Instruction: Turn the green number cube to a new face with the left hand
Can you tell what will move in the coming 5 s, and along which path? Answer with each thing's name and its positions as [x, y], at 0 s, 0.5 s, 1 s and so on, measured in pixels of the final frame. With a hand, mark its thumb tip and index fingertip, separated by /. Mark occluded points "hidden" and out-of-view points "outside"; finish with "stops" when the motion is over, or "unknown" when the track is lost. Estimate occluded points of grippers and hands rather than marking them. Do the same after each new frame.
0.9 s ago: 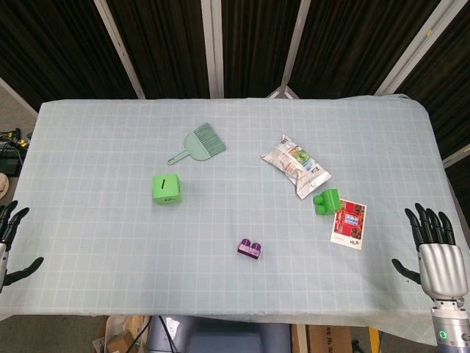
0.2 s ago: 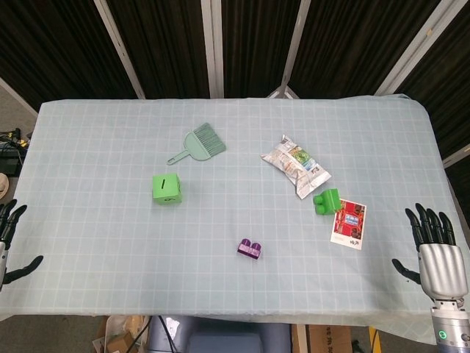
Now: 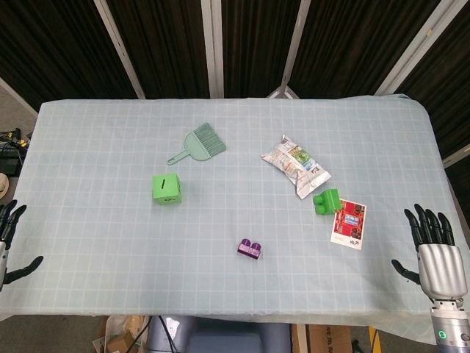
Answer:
green number cube: [167, 189] [167, 189] [167, 189] [167, 189] [167, 189] [167, 189] [172, 189] [181, 190] [187, 189] [191, 185] [192, 182]
left hand: [42, 257]/[26, 206] [55, 238]/[51, 193] [78, 214]/[90, 187] [110, 208]/[121, 187] [129, 211]/[139, 192] [142, 211]/[152, 193] [152, 216]/[162, 198] [165, 219]/[178, 200] [180, 217]/[192, 199] [189, 210]/[200, 192] [194, 201]/[204, 184]
right hand: [392, 261]/[405, 210] [390, 261]/[402, 210] [385, 262]/[393, 212] [384, 261]/[391, 211] [386, 258]/[393, 208] [383, 257]/[390, 207] [387, 256]/[394, 205] stops

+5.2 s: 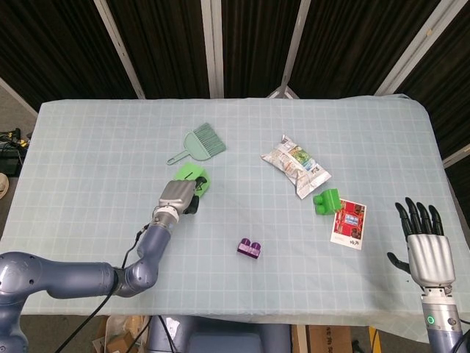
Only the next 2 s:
left hand: [197, 198]/[206, 181] [204, 194]/[211, 177] [218, 194]/[225, 177] [192, 186]/[197, 156] [109, 199]/[106, 160]

